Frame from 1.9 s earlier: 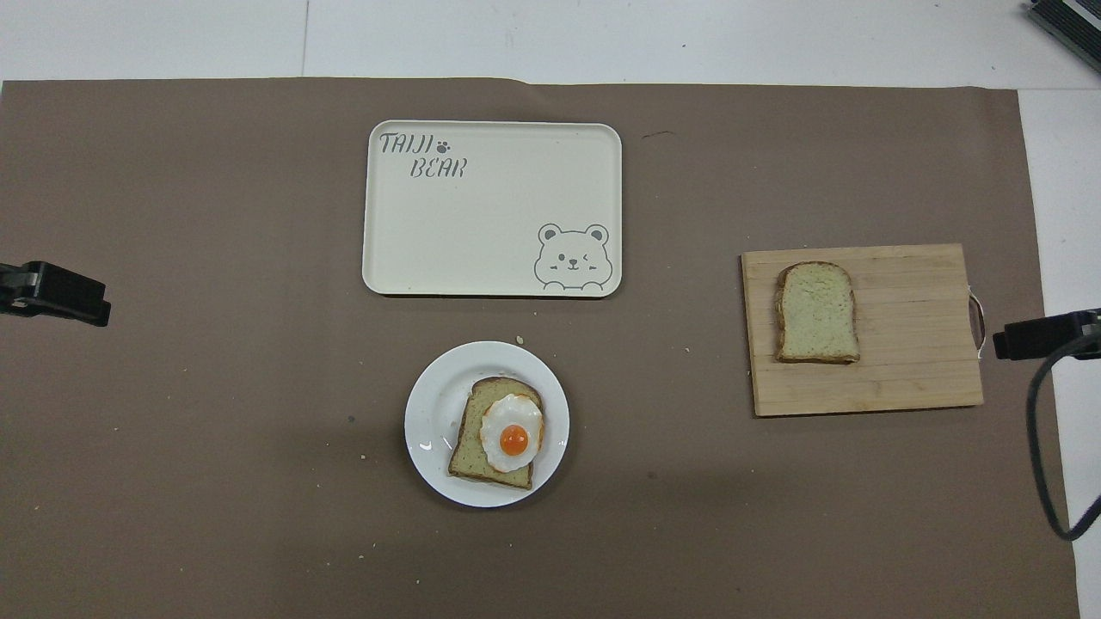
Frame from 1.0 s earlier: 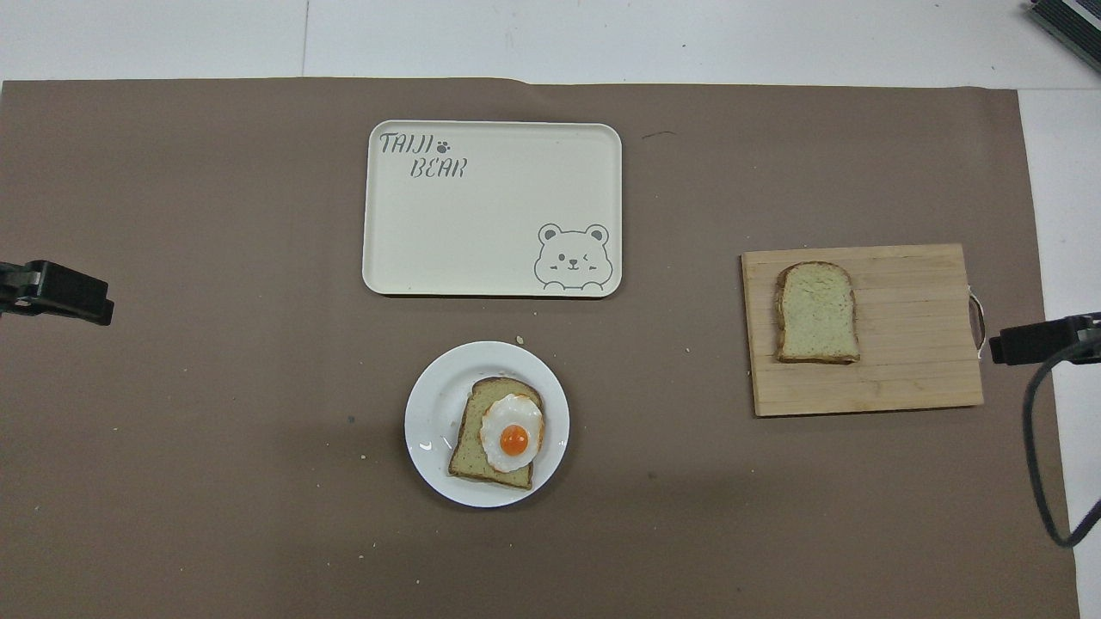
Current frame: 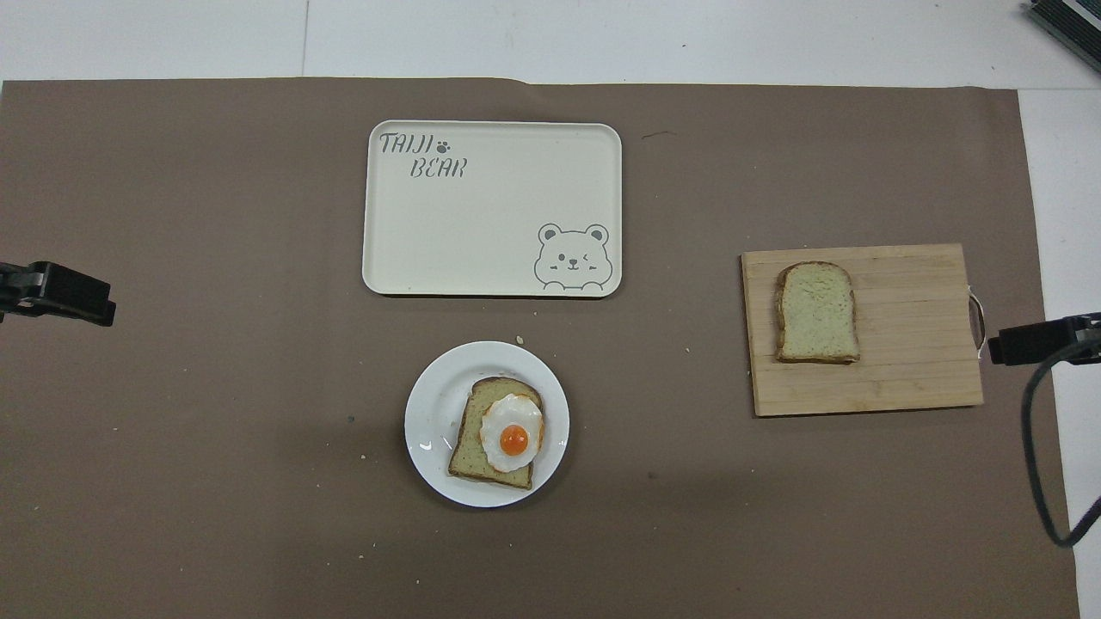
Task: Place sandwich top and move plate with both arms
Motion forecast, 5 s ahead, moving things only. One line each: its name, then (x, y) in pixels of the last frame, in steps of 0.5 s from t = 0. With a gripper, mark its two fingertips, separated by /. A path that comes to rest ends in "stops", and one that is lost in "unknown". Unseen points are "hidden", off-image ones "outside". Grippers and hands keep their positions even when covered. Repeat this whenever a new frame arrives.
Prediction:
robot's left gripper: (103, 315)/outside (104, 316)/(1, 314) (104, 316)/(2, 314) (105, 319)/(3, 318) (109, 320)/(7, 318) (112, 321)/(11, 319) (123, 310)/(25, 309) (122, 305)/(24, 304) (124, 307)/(25, 305) (133, 307)/(40, 307) (143, 309)/(57, 308)
robot's right gripper: outside/(998, 349) outside/(998, 349) outside/(998, 349) (1089, 340)/(988, 349) (1017, 326)/(928, 334) (930, 317)/(855, 324) (890, 299)/(822, 304) (897, 294)/(836, 298) (885, 307)/(829, 306) (877, 308)/(824, 309) (851, 309)/(831, 310)

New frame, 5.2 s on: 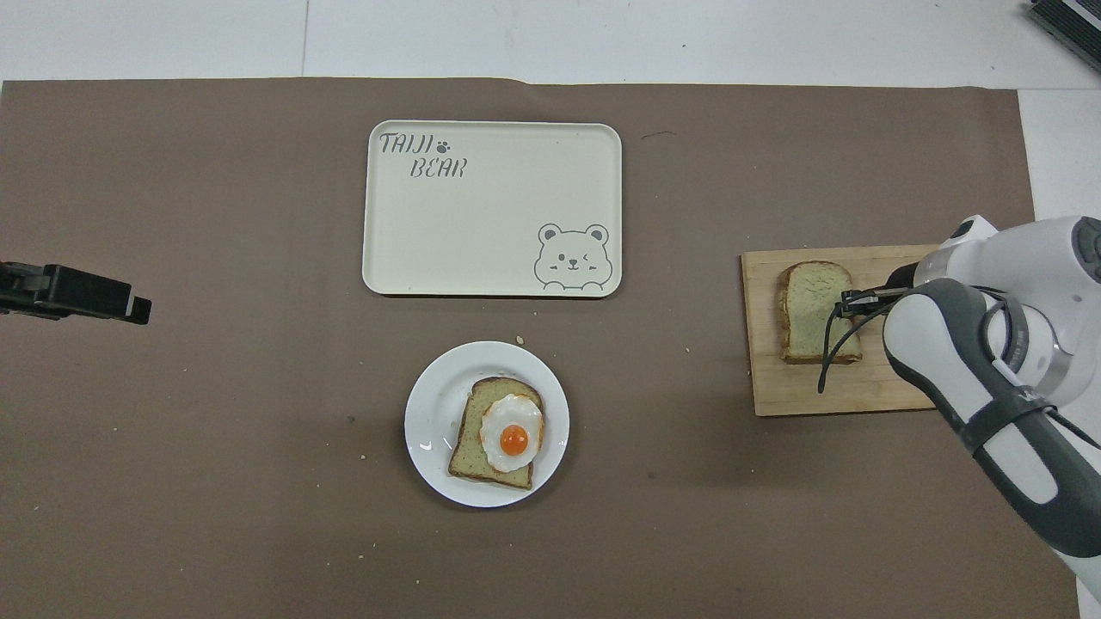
plain bread slice: (821, 313) (819, 313) (819, 304) (799, 307) (717, 321) (624, 347) (537, 382) (496, 403) (487, 417) stops
robot's left gripper: (140, 312)/(58, 309) (136, 317)/(63, 313) (149, 328)/(83, 318) (161, 332)/(96, 320) (168, 331)/(105, 320) (169, 332)/(106, 320) (172, 335)/(110, 322) (153, 338)/(94, 323) (167, 344)/(111, 327) (175, 349)/(123, 331) (227, 357)/(185, 339)
robot's right gripper: (849, 309)/(839, 309) (846, 308)/(843, 308) (851, 299)/(848, 299) (845, 300)/(842, 300) (741, 312)/(737, 312) (659, 330)/(656, 330) (571, 369)/(568, 369) (527, 395)/(523, 395) (519, 409)/(516, 410) (535, 405)/(509, 408) (591, 362)/(527, 368)

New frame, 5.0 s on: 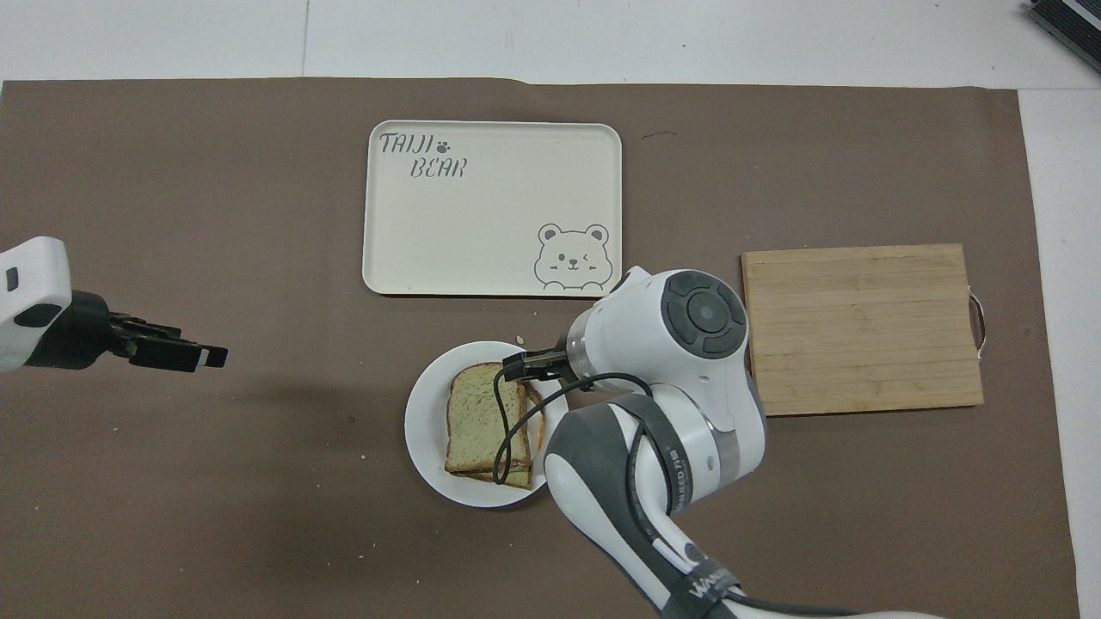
plain bread slice: (487, 418) (487, 418) (487, 418) (487, 418) (488, 426) (472, 388) (468, 298) (476, 239) (481, 206) (498, 202) (499, 203)
white round plate: (487, 423) (487, 423) (487, 423) (487, 423) (488, 425) (474, 388) (468, 300) (475, 243) (477, 213) (495, 207) (499, 208)
bread slice with egg topping: (495, 433) (495, 433) (495, 433) (495, 433) (497, 437) (484, 398) (482, 308) (488, 251) (491, 216) (507, 210) (509, 212)
fried egg: (511, 432) (511, 432) (511, 432) (511, 432) (514, 436) (501, 397) (497, 303) (504, 246) (505, 211) (522, 207) (523, 208)
robot's left gripper: (220, 356)/(177, 337) (333, 373)/(299, 357) (402, 405)/(372, 394) (424, 416)/(401, 409) (436, 422)/(433, 421) (419, 387)/(417, 387) (414, 311)/(412, 312) (419, 251)/(417, 253) (425, 222)/(423, 224) (454, 216)/(447, 220) (432, 194)/(399, 212)
robot's right gripper: (582, 367)/(519, 373) (695, 341)/(627, 345) (802, 357)/(730, 352) (936, 350)/(856, 345) (1019, 335)/(929, 331) (1070, 332)/(971, 328) outside/(1043, 346) outside/(1019, 319) outside/(1008, 321) stops

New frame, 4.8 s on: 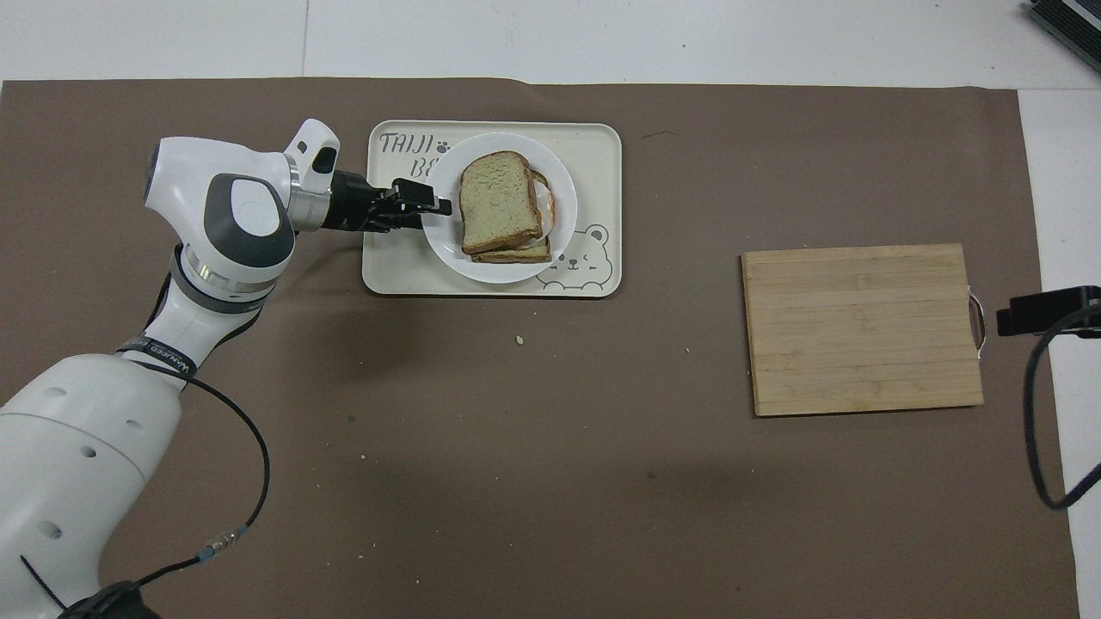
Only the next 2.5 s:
robot's left gripper: (446, 205)/(423, 219) (392, 177)/(351, 195) (321, 194)/(260, 202) (161, 205)/(83, 215) (80, 272)/outside (56, 295)/outside

